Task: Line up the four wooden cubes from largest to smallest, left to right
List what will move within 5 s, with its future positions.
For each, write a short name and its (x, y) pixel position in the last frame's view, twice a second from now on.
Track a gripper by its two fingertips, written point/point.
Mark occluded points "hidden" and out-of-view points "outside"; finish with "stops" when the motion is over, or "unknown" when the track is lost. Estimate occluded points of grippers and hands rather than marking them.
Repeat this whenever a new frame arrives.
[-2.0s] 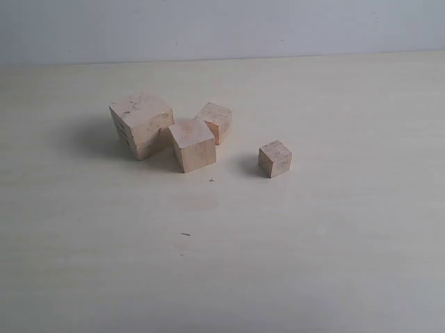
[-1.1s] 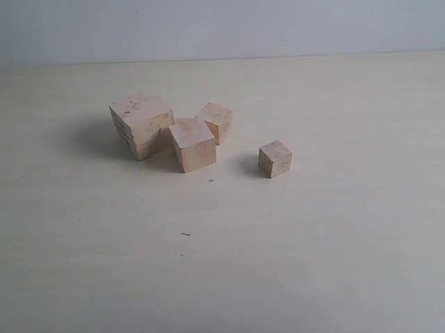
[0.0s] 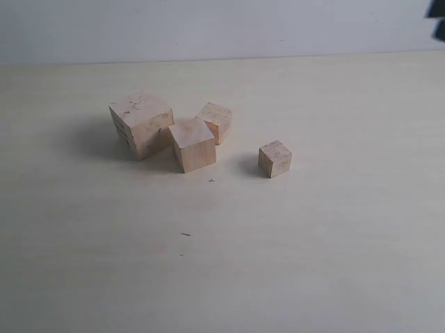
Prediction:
largest wooden cube: (142, 125) (142, 125) (142, 125) (155, 122) (158, 116) (141, 89) (117, 98) (115, 175) (114, 183) stops
robot's right gripper: (438, 29)/(439, 29) (184, 124)/(217, 113) (109, 130)/(156, 98) (117, 119)/(160, 86) (152, 124)/(193, 94) (137, 86)/(169, 57) (101, 95)/(124, 60) (105, 204)/(112, 161) (100, 200)/(113, 158) (99, 206)/(118, 156) outside

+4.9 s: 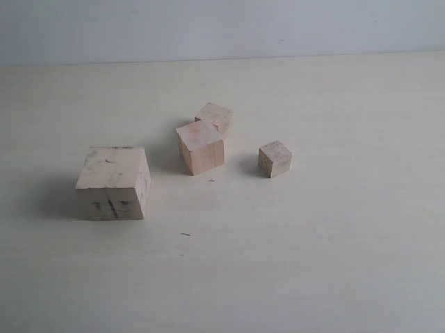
second-largest wooden cube: (200, 146) (200, 146) (200, 147) (200, 148) (183, 71) (184, 158) (177, 192) (169, 190) (165, 187) (163, 187) (160, 185)
robot's right gripper: outside (186, 129)/(235, 98) (170, 149)/(221, 125) (183, 159)/(215, 143) (166, 82)/(201, 61) (185, 178)/(194, 142) (180, 210)/(179, 173) (173, 209)/(171, 175) (169, 207)/(168, 174) (167, 206)/(167, 173) (163, 203)/(164, 168)

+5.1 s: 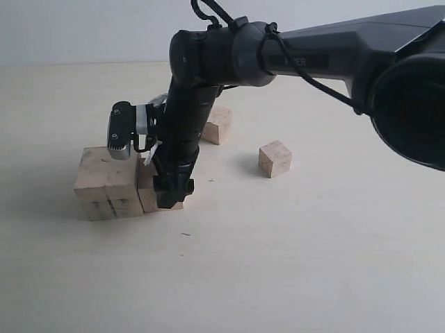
second-smallest wooden cube: (213, 123) (213, 123) (213, 123) (216, 118) (220, 119) (211, 146) (197, 185) stops
robot's right gripper: (163, 206)/(164, 167) (161, 99)/(182, 51) (216, 112)/(248, 84) (212, 125)/(231, 105) (218, 71)/(237, 45) (217, 179)/(221, 149) (199, 198)/(200, 167) (199, 198)/(200, 167) (212, 121)/(234, 65) (277, 116)/(334, 98) (257, 163)/(295, 152)

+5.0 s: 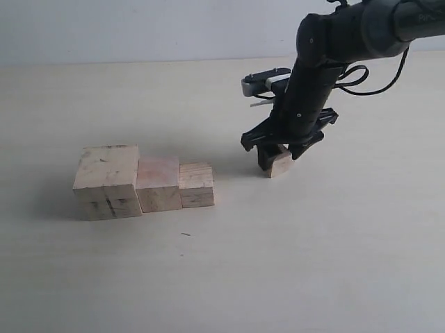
smallest wooden cube: (275, 159) (250, 152) (243, 184) (228, 191) (224, 185) (222, 180) stops
robot's right gripper: (257, 163)/(295, 152) (249, 172)/(257, 151) (242, 197)/(242, 175) (230, 210)/(226, 187) (226, 203)/(223, 180) (225, 196)/(223, 173) (225, 197)/(222, 173) (223, 200)/(219, 149) (261, 14)/outside (405, 184)/(405, 183) outside

